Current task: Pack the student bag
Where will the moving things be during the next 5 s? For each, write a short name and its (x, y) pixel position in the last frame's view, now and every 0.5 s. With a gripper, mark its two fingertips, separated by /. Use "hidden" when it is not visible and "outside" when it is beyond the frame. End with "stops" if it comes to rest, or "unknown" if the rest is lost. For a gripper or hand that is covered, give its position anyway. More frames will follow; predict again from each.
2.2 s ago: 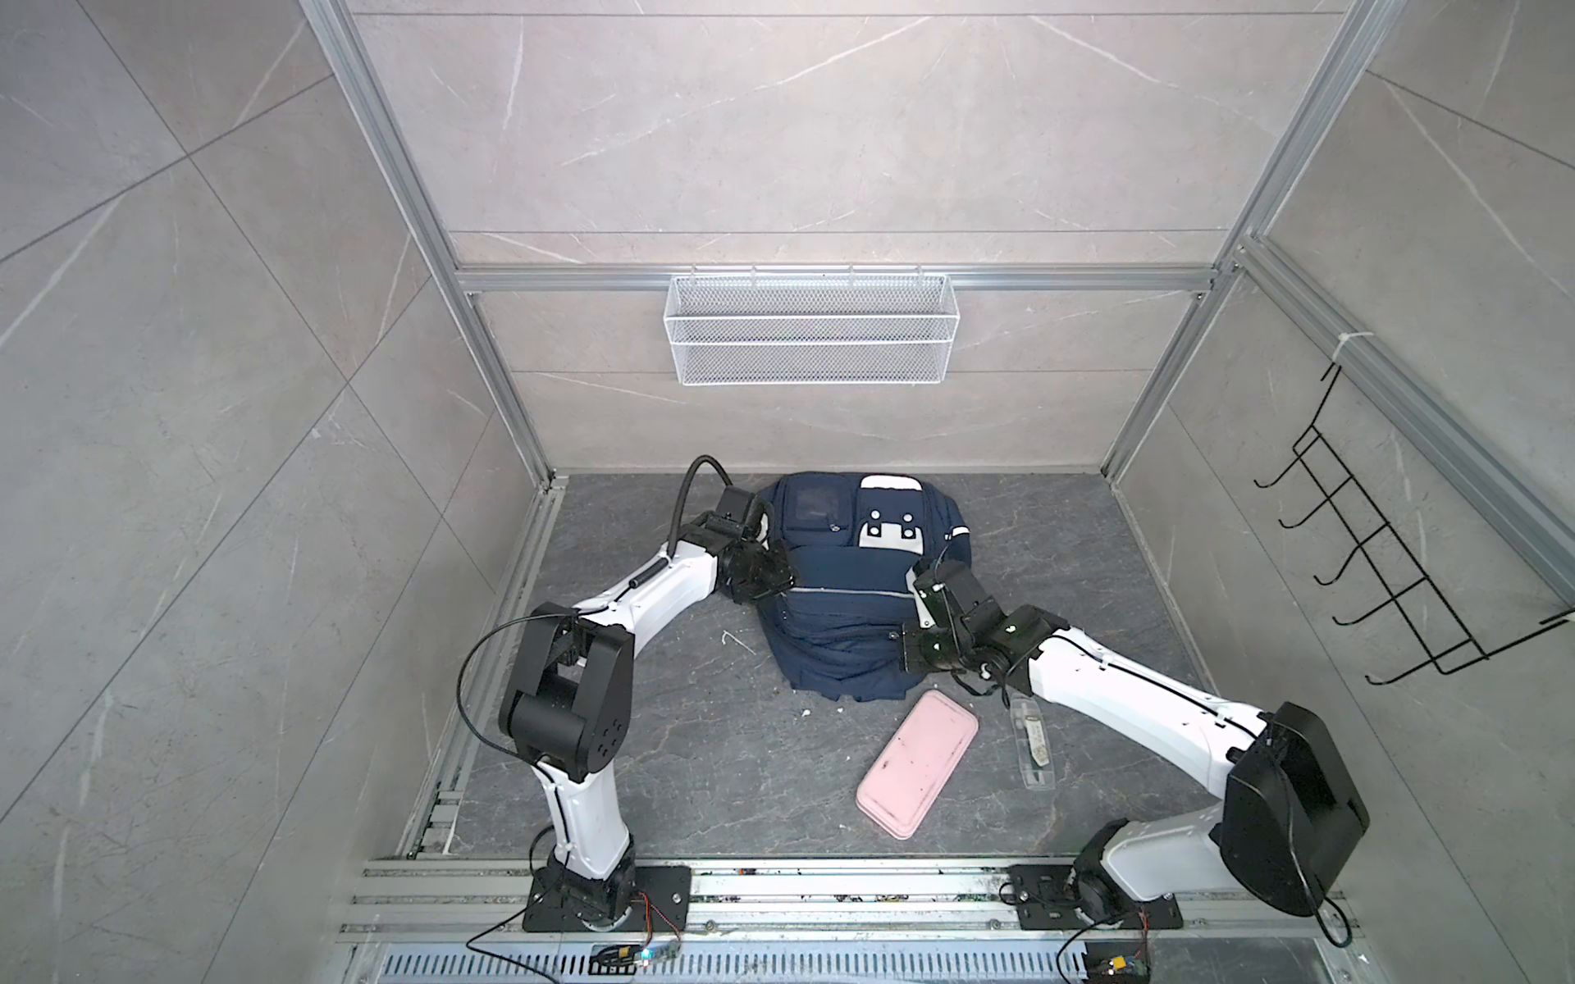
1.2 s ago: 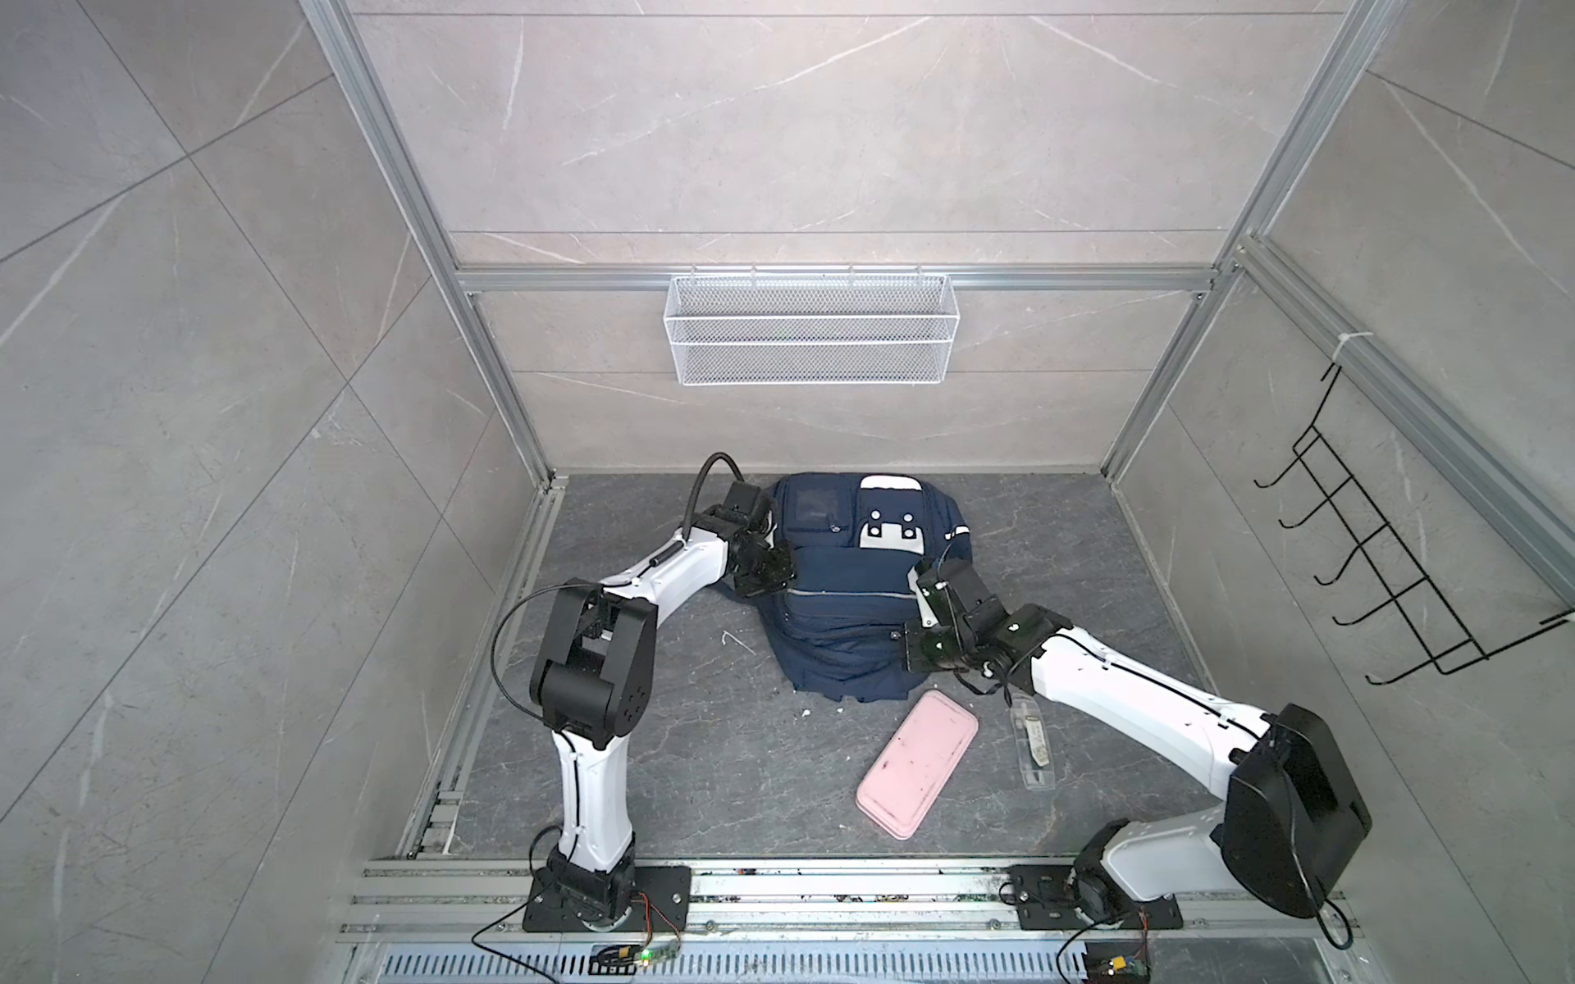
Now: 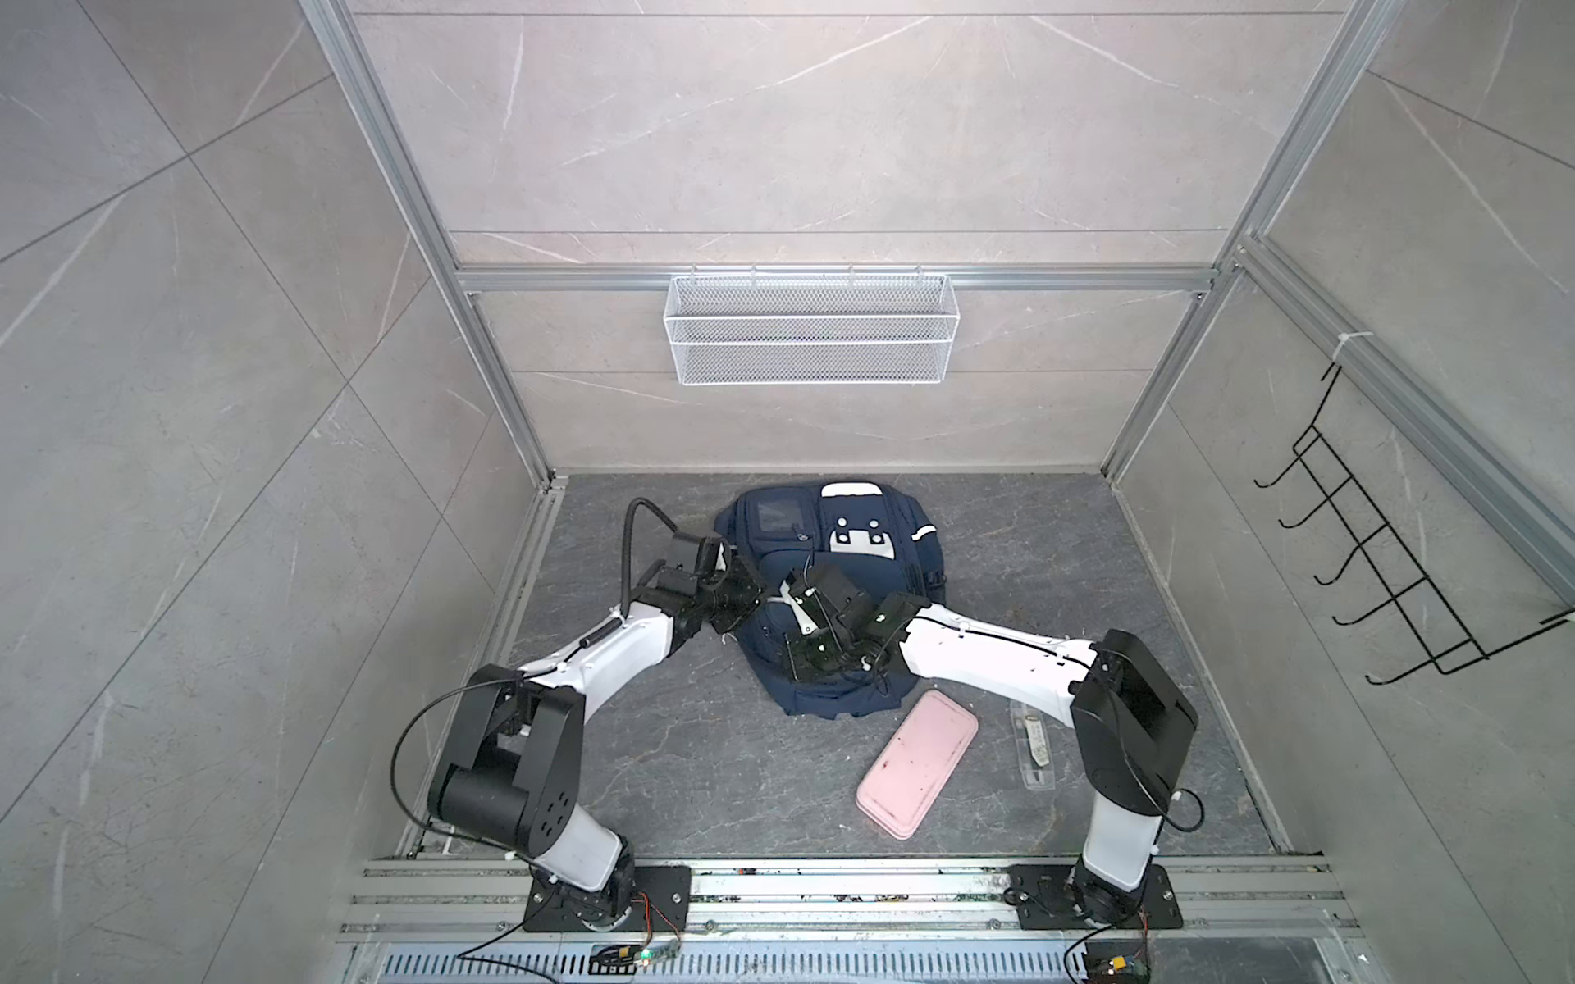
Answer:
navy blue backpack: (827, 595) (770, 588) (802, 578) (819, 583) (834, 585) (834, 590) (834, 590) (832, 591) (827, 595) (815, 605) (810, 608)
robot's left gripper: (769, 590)/(770, 588) (757, 618)/(758, 617) (796, 599)/(798, 598) (800, 608)/(809, 599) (726, 596)/(739, 584) (743, 597)/(757, 586) (748, 604)/(756, 598) (753, 603)/(754, 602) (749, 603)/(750, 603) (732, 616)/(732, 616) (712, 629)/(729, 616)
robot's right gripper: (786, 661)/(789, 660) (815, 654)/(818, 653) (821, 653)/(825, 653) (810, 649)/(814, 649) (832, 651)/(836, 651) (854, 658)/(858, 658) (856, 661)/(860, 660) (829, 654)/(833, 654) (777, 629)/(781, 629) (765, 637)/(771, 636) (773, 642)/(802, 637)

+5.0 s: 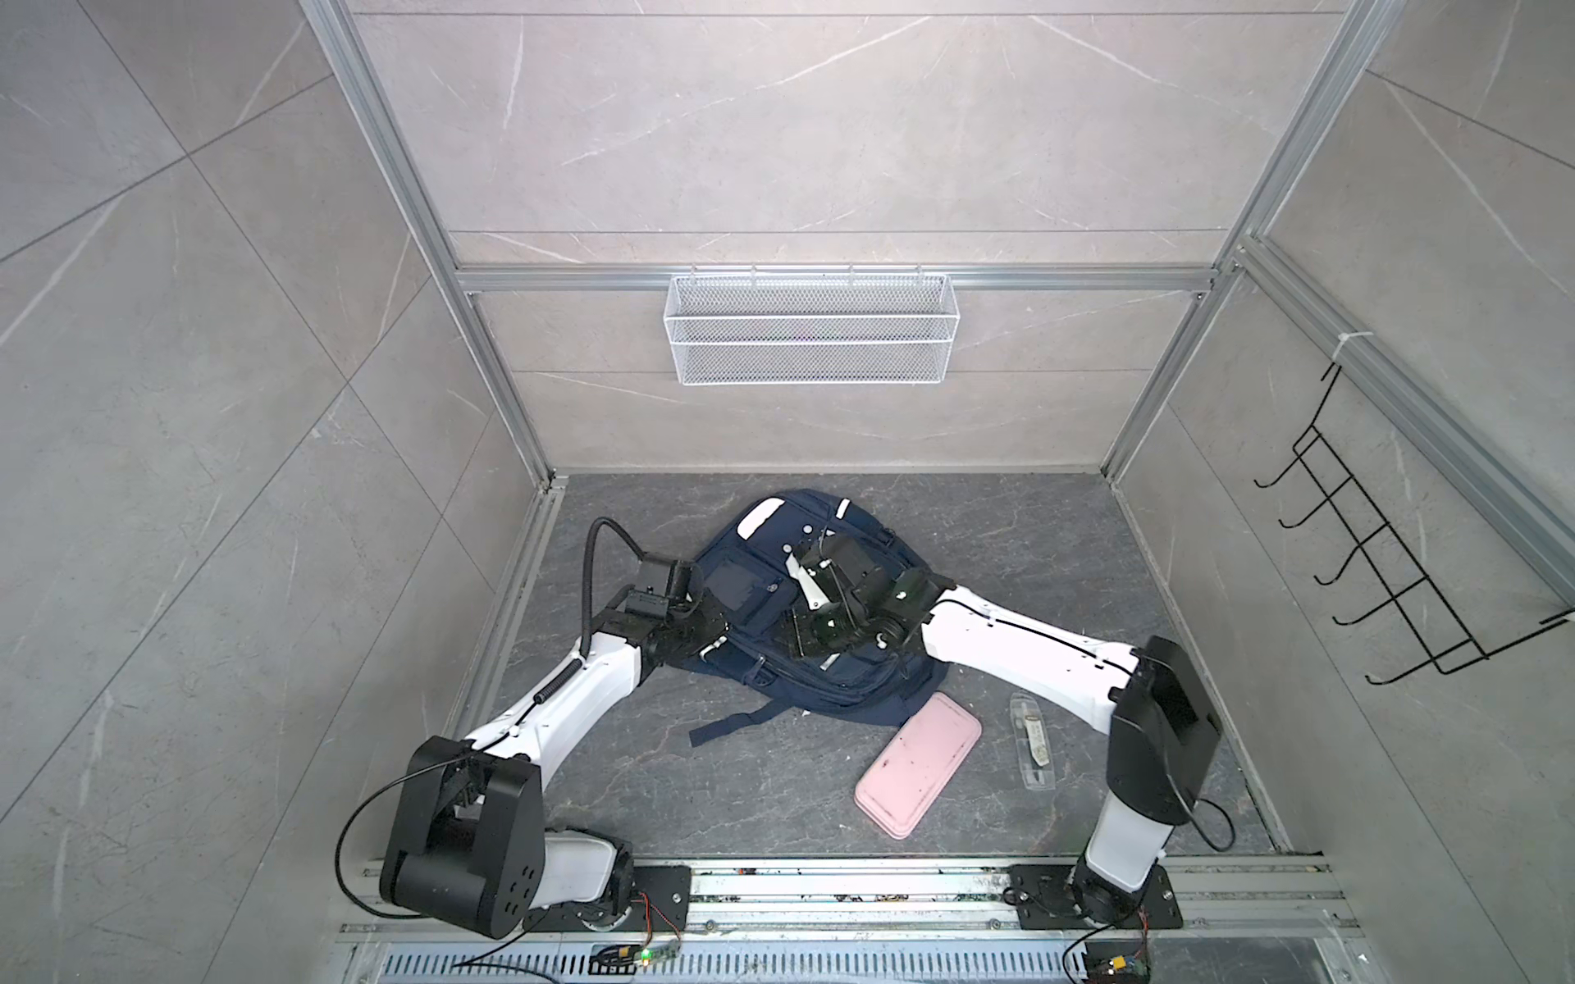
navy blue backpack: (810, 608) (810, 608) (810, 608) (801, 598) (787, 583) stops
robot's left gripper: (712, 629)/(728, 616) (709, 614)/(734, 600) (788, 649)/(816, 646) (795, 655)/(823, 653) (802, 662)/(833, 663) (886, 704)/(916, 720) (900, 729)/(929, 748) (866, 713)/(894, 722) (873, 719)/(900, 725) (865, 734)/(890, 740) (869, 738)/(889, 741)
robot's right gripper: (773, 642)/(802, 637) (842, 634)/(875, 631) (872, 657)/(905, 658) (839, 647)/(869, 649) (838, 608)/(868, 610) (940, 617)/(974, 625) (966, 651)/(1000, 663) (944, 733)/(978, 742) (917, 778)/(955, 784) stops

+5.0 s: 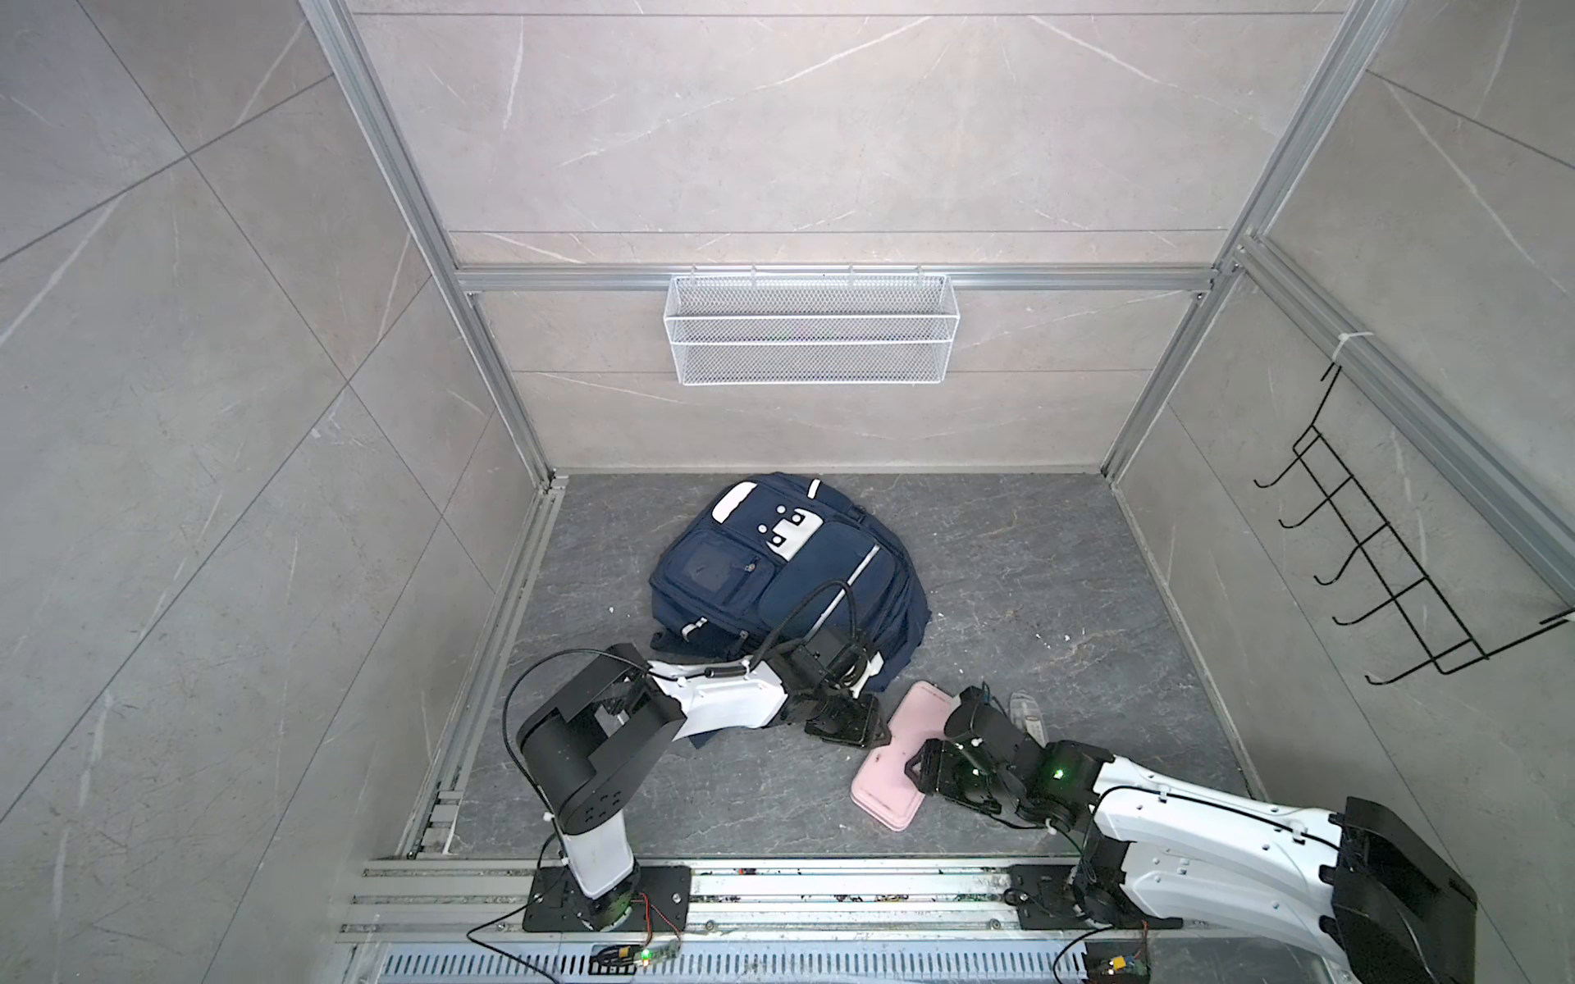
robot's right gripper: (908, 770)/(943, 783) (908, 758)/(940, 774) (908, 748)/(937, 767) (906, 746)/(935, 762) (907, 755)/(937, 771) (897, 742)/(921, 762) (901, 737)/(922, 757) (909, 747)/(932, 767) (899, 740)/(920, 760) stops

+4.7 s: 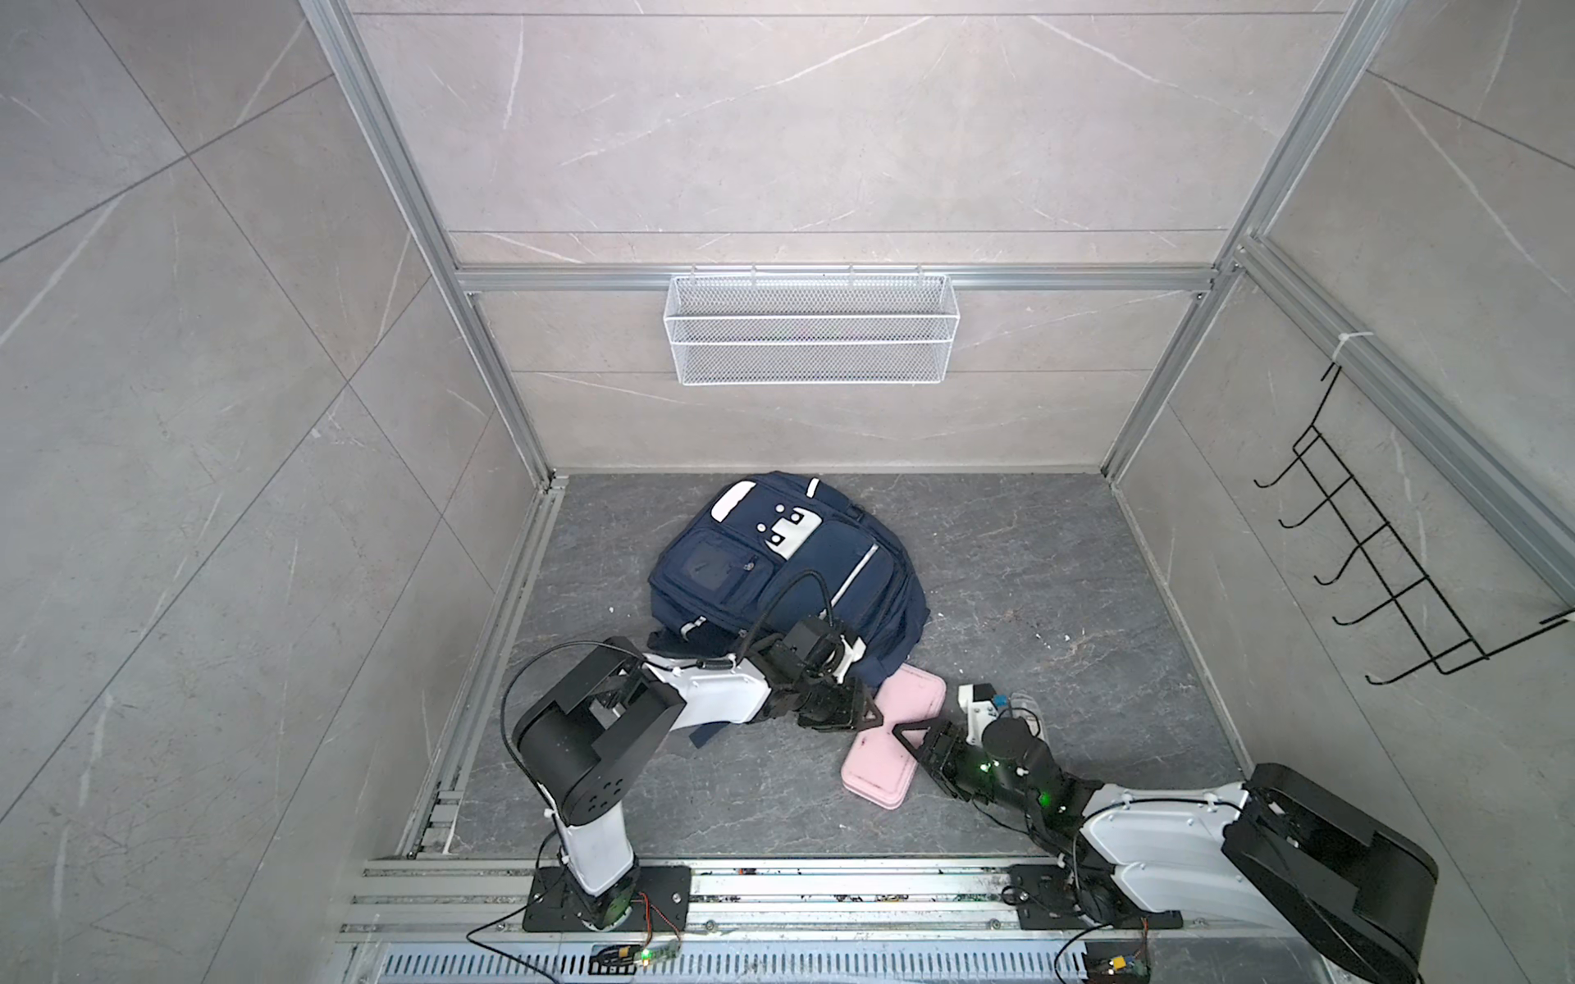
pink pencil case: (893, 736) (898, 738) (897, 737) (896, 734) (908, 732) (926, 720) (948, 669) (952, 637) (960, 625) stops
robot's left gripper: (867, 725)/(882, 725) (870, 729)/(886, 729) (871, 729)/(886, 728) (870, 728)/(886, 727) (875, 721)/(896, 721) (858, 670)/(879, 671) (828, 622)/(855, 626) (821, 614)/(848, 621) (839, 621)/(863, 636) (841, 626)/(843, 627) (839, 590)/(841, 591)
robot's right gripper: (894, 731)/(911, 751) (898, 733)/(917, 750) (895, 736)/(914, 750) (886, 735)/(902, 746) (896, 738)/(908, 746) (915, 727)/(928, 733) (939, 666)/(954, 673) (942, 637)/(956, 645) (953, 622)/(964, 632) stops

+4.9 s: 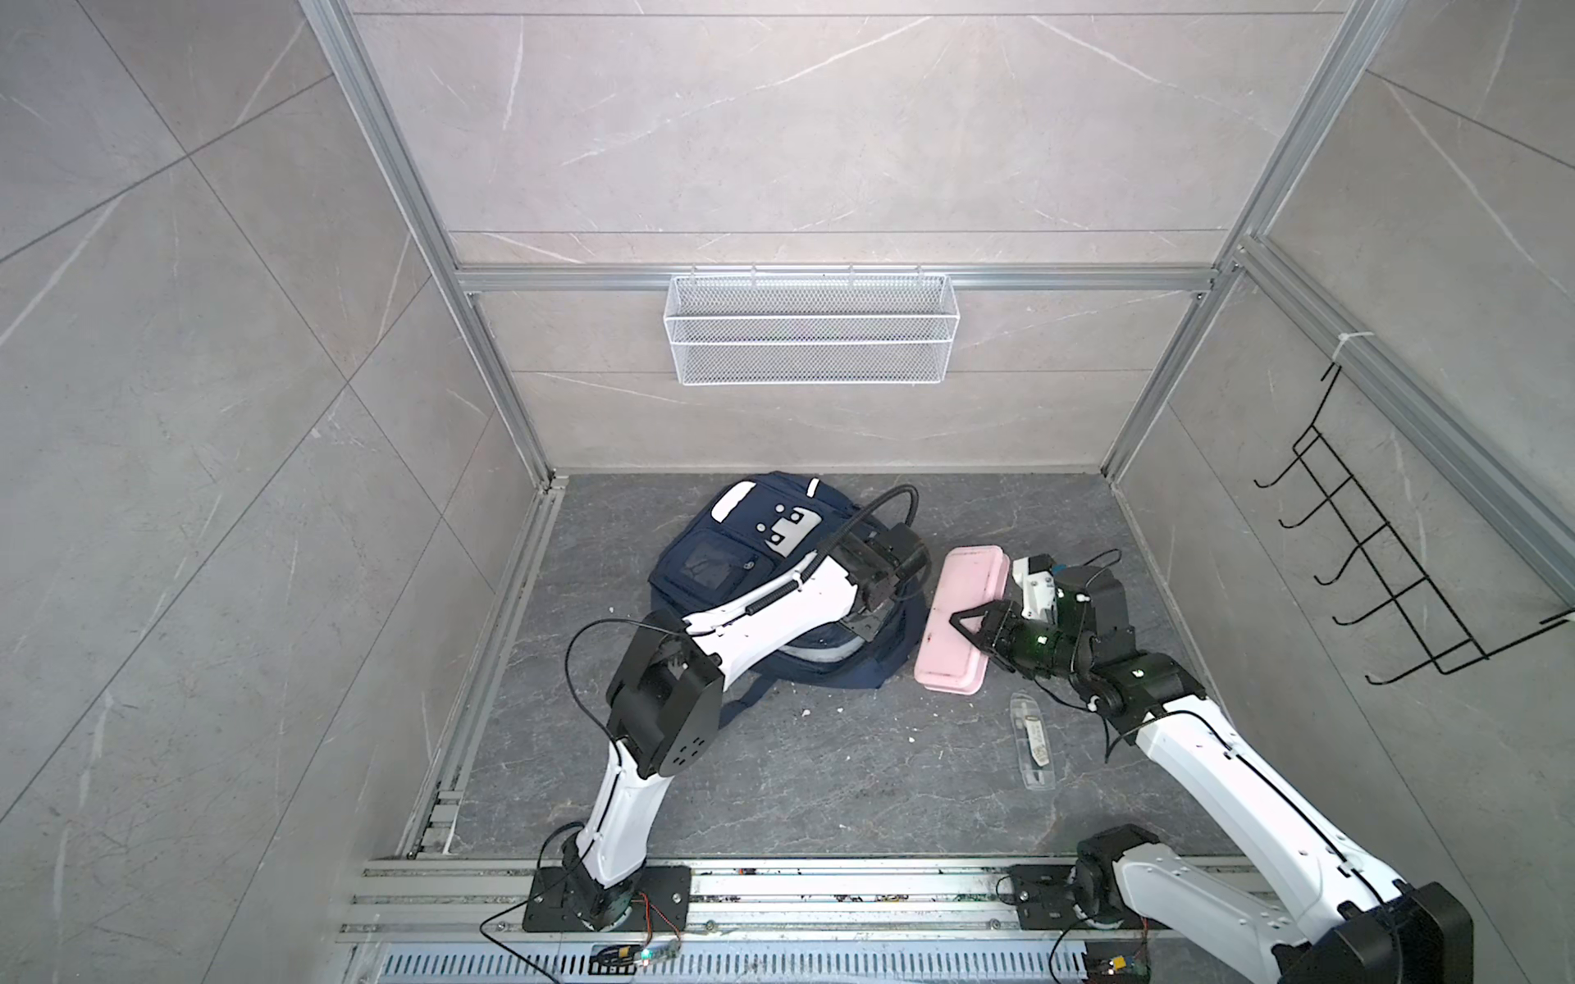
navy blue backpack: (787, 583) (797, 588) (800, 588) stops
pink pencil case: (960, 620) (948, 617) (938, 613) (887, 597) hidden hidden hidden hidden hidden hidden hidden
robot's left gripper: (841, 608)/(842, 608) (840, 561)/(841, 562) (844, 573)/(845, 573) (847, 567)/(849, 568) (858, 567)/(859, 567) (849, 561)/(851, 561) (846, 564)/(847, 564) (860, 572)/(862, 572) (888, 613)/(894, 614) (817, 592)/(841, 596) (702, 649)/(724, 642)
robot's right gripper: (952, 619)/(963, 628) (939, 616)/(949, 626) (930, 611)/(939, 621) (874, 585)/(882, 595) (822, 574)/(829, 584) (789, 562)/(805, 581) (826, 566)/(850, 583) (893, 611)/(919, 625) (930, 623)/(959, 634) (891, 637)/(922, 643) (829, 670)/(861, 669)

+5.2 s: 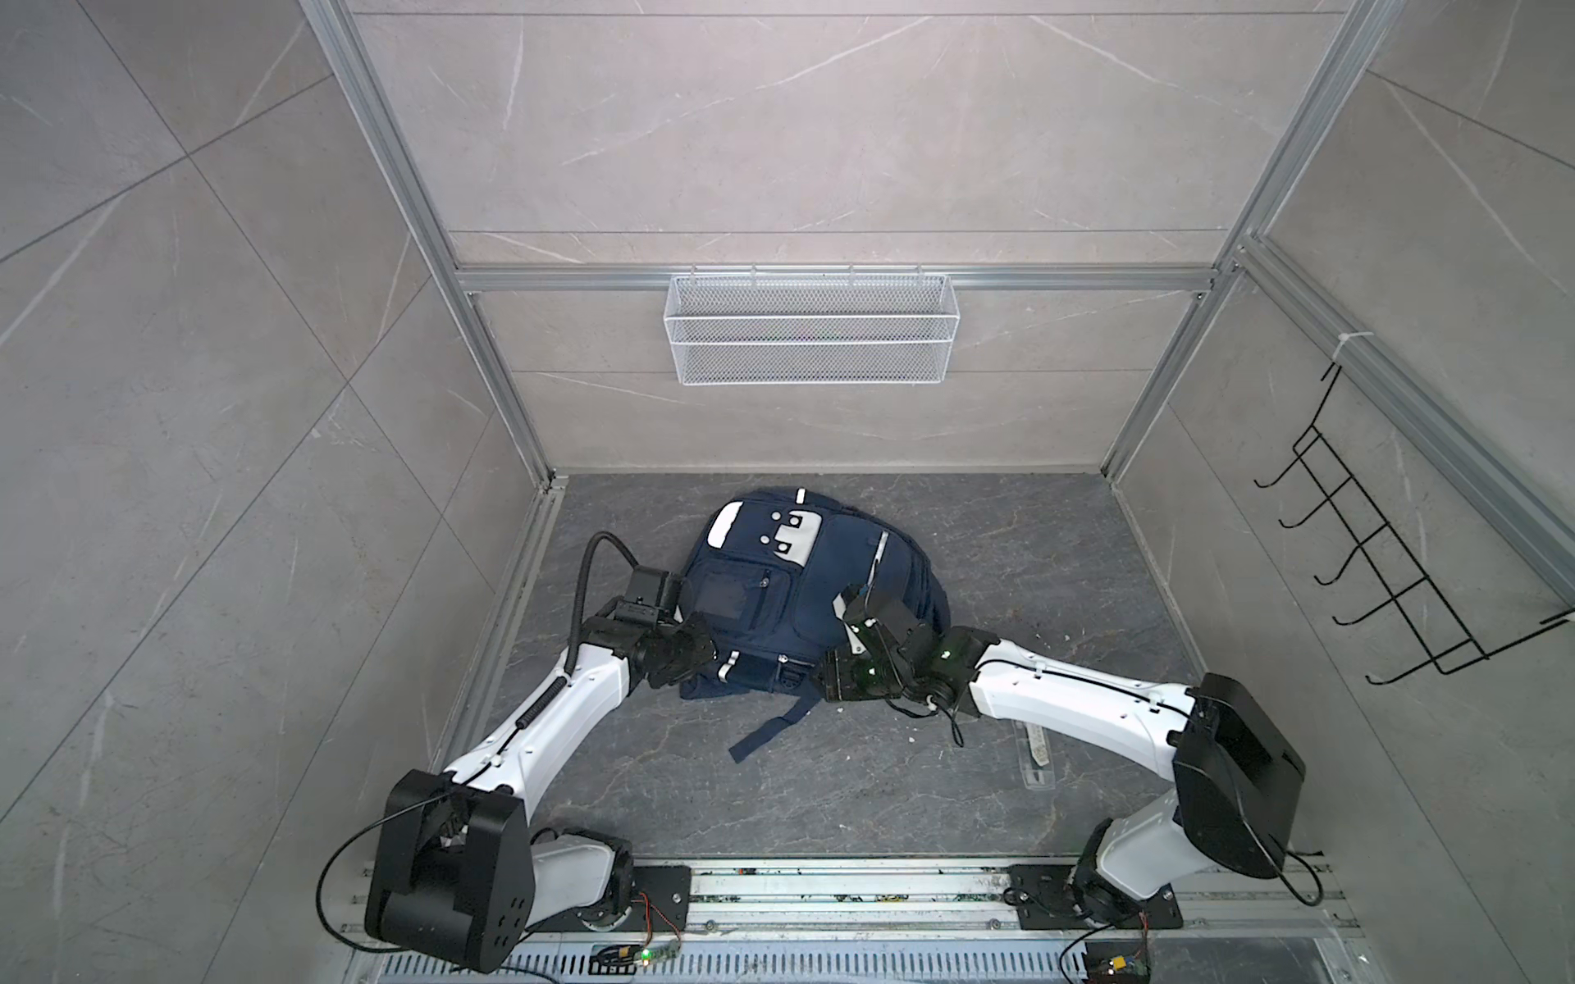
robot's left gripper: (700, 659)/(720, 647) (721, 650)/(738, 639) (728, 665)/(744, 654) (754, 679)/(772, 670) (753, 667)/(772, 658) (748, 665)/(766, 655) (745, 667)/(764, 657) (743, 669)/(765, 657) (757, 664)/(779, 650) (768, 661)/(789, 646) (779, 647)/(782, 645)
robot's right gripper: (811, 677)/(843, 676) (810, 685)/(841, 684) (829, 655)/(859, 658) (825, 648)/(855, 649) (807, 667)/(833, 664) (796, 656)/(815, 654) (798, 663)/(812, 662) (804, 671)/(812, 670) stops

